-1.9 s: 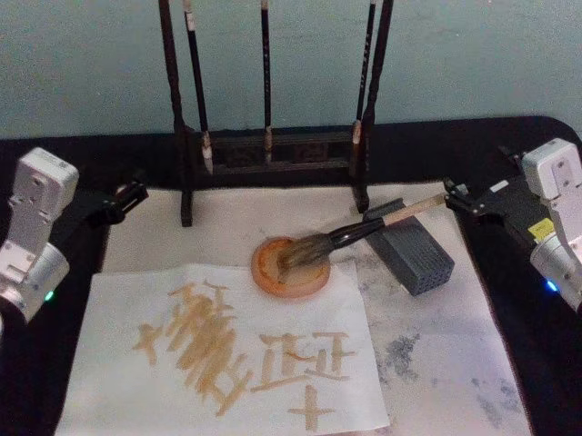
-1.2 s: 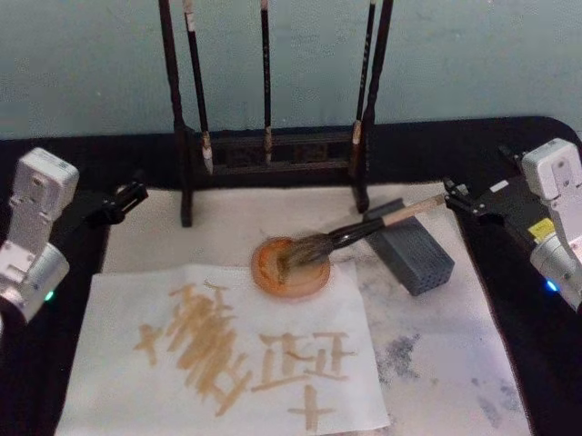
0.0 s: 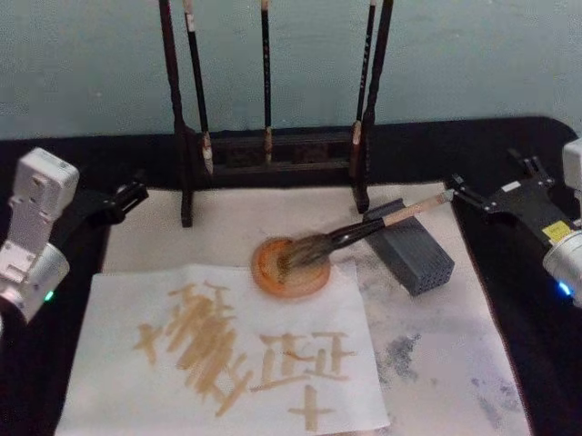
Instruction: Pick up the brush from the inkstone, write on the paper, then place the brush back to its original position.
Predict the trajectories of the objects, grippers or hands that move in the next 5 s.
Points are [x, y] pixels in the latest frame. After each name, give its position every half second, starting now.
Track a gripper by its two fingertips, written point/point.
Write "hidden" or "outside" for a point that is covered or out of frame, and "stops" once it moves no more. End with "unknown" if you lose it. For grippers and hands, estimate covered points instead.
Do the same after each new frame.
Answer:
robot's right gripper: [456, 182]/[509, 159] [454, 192]/[505, 175] [450, 199]/[490, 198] [462, 201]/[488, 222] [454, 194]/[472, 222] [446, 189]/[460, 219] [439, 188]/[450, 220] [434, 185]/[443, 218] [432, 183]/[441, 216] stops

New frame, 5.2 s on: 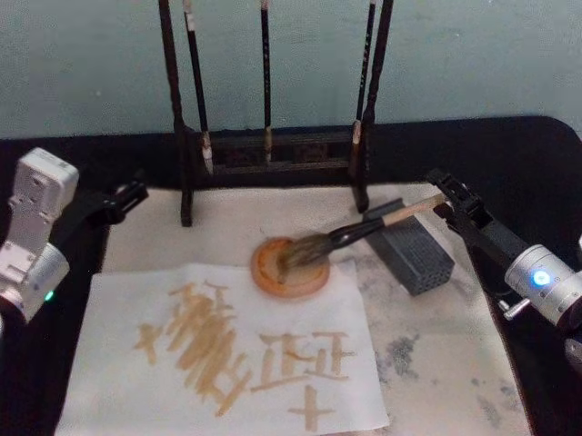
large calligraphy brush with wooden handle: [362, 231] [362, 230] [362, 230] [363, 230] [367, 220] [370, 209] [360, 208] [330, 223] [299, 241] [274, 254] [278, 266]
robot's right gripper: [433, 179]/[442, 211] [434, 186]/[439, 205] [437, 194]/[439, 200] [437, 194]/[439, 200] [441, 184]/[442, 190] [453, 169]/[454, 175] [433, 149]/[436, 153] [374, 155]/[381, 154] [318, 185]/[325, 179] [289, 196]/[296, 188] [280, 211]/[287, 203]

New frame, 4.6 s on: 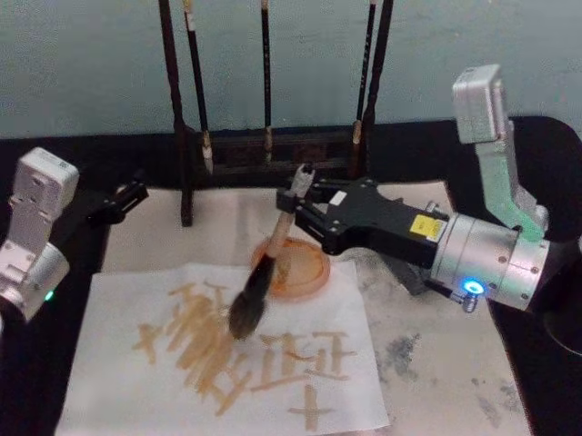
large calligraphy brush with wooden handle: [269, 257] [280, 268] [302, 273] [325, 257] [310, 246] [287, 263] [317, 265] [344, 244] [303, 244] [294, 270] [328, 271]
robot's right gripper: [283, 199]/[290, 191] [284, 212]/[291, 205] [320, 212]/[327, 206] [364, 200]/[371, 194] [329, 174]/[336, 168] [306, 203]/[312, 197] [344, 206]/[350, 201] [385, 179]/[391, 175] [331, 180]/[338, 174] [318, 209]/[324, 204] [361, 210]/[367, 206]

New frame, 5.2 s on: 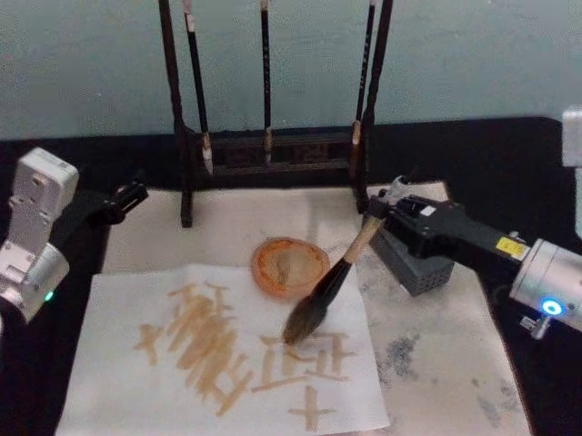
large calligraphy brush with wooden handle: [341, 268] [334, 243] [294, 265] [329, 262] [348, 244] [341, 203] [344, 185] [352, 191] [358, 202] [361, 211] [362, 215]
robot's right gripper: [376, 205]/[382, 201] [373, 183]/[379, 178] [325, 203]/[331, 198] [357, 210]/[364, 206] [394, 190]/[400, 187] [387, 137]/[393, 135] [405, 124]/[410, 126] [414, 138]/[418, 141] [418, 154]/[421, 157] [426, 160]/[429, 164] [429, 166]/[432, 170]

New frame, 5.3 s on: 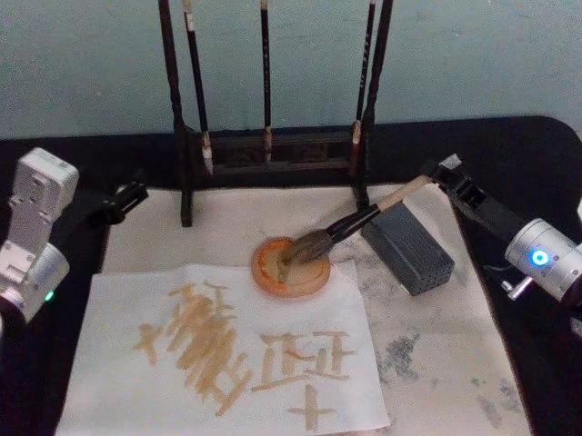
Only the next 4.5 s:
large calligraphy brush with wooden handle: [363, 218] [363, 221] [362, 224] [360, 227] stops
robot's right gripper: [429, 171]/[432, 175] [431, 177]/[434, 182] [432, 183]/[434, 187] [432, 193]/[435, 198] [432, 195]/[435, 200] [430, 190]/[441, 206] [435, 191]/[456, 218] [443, 196]/[469, 220] [420, 206]/[462, 204] [376, 215]/[423, 192]

